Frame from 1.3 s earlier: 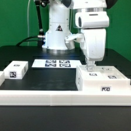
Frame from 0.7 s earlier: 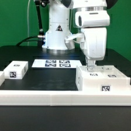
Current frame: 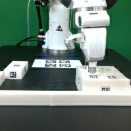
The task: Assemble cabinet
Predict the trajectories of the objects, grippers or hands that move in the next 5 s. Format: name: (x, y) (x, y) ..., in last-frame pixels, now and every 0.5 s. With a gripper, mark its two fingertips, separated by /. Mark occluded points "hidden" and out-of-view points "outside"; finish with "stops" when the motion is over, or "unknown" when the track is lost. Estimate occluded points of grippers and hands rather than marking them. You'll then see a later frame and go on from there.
gripper: (91, 72)/(89, 69) (92, 74)/(88, 67) (86, 61)/(89, 58) (84, 62)/(92, 58) (80, 63)/(101, 59) (81, 63)/(106, 60) (85, 63)/(111, 63) (88, 63)/(113, 63) (88, 65)/(113, 64) (88, 67)/(113, 66) (82, 73)/(107, 72)

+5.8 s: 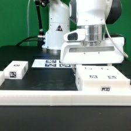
white cabinet body: (102, 79) (102, 79) (102, 79) (102, 78) (101, 78) (102, 71) (102, 67) (102, 67) (104, 69) stops
white cabinet door with handle: (93, 74) (93, 74) (93, 74) (92, 73) (91, 73) (93, 67) (93, 65) (94, 66) (96, 70) (96, 75) (96, 74)
gripper: (80, 77)/(104, 76) (80, 79)/(104, 78) (83, 79)/(103, 79) (92, 79)/(94, 79) (93, 79)/(93, 79) (96, 59)/(96, 59) (97, 50)/(97, 50) (99, 45)/(99, 45) (101, 43)/(102, 43) (102, 42)/(102, 42) (93, 42)/(110, 41)

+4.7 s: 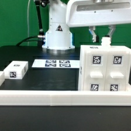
gripper: (99, 42)/(105, 41) (89, 42)/(115, 41) (83, 46)/(109, 44) (77, 48)/(103, 48) (58, 50)/(83, 49) (30, 53)/(55, 52) (15, 53)/(40, 53) (0, 58)/(24, 59) (1, 64)/(25, 65) (3, 69)/(26, 70) (7, 69)/(23, 70)

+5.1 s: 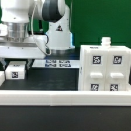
white rectangular cabinet top: (16, 70) (19, 63) (30, 50) (47, 42) (60, 38) (82, 32) (91, 31) (100, 29) (104, 31) (109, 31) (110, 31)
gripper: (7, 69)/(23, 70) (8, 66)/(25, 66) (22, 49)/(39, 49) (38, 41)/(56, 41) (47, 37)/(65, 37) (81, 30)/(100, 31) (82, 29)/(101, 29) (88, 28)/(108, 28) (90, 29)/(111, 29) (95, 31)/(117, 31) (96, 31)/(118, 31)

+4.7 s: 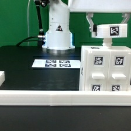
white rectangular cabinet top: (110, 31) (111, 31) (112, 32) (111, 34) (110, 37) (109, 37) (109, 37) (109, 38) (109, 38) (109, 39) (109, 39)
gripper: (96, 31)/(117, 31) (97, 31)/(118, 31) (97, 31)/(118, 31) (97, 32)/(119, 32) (96, 37)/(117, 37) (96, 37)/(117, 37) (96, 37)/(117, 37) (96, 37)/(118, 38) (99, 38)/(117, 39) (104, 38)/(113, 39) (106, 37)/(113, 39)

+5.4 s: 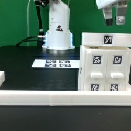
gripper: (109, 26)/(119, 25) (104, 27)/(124, 26) (97, 27)/(129, 26) (95, 27)/(127, 26) (101, 28)/(121, 29) (105, 28)/(111, 29) (110, 33)/(105, 32) (108, 38)/(104, 37) (107, 38)/(105, 37) (102, 37)/(109, 37) (97, 37)/(116, 38)

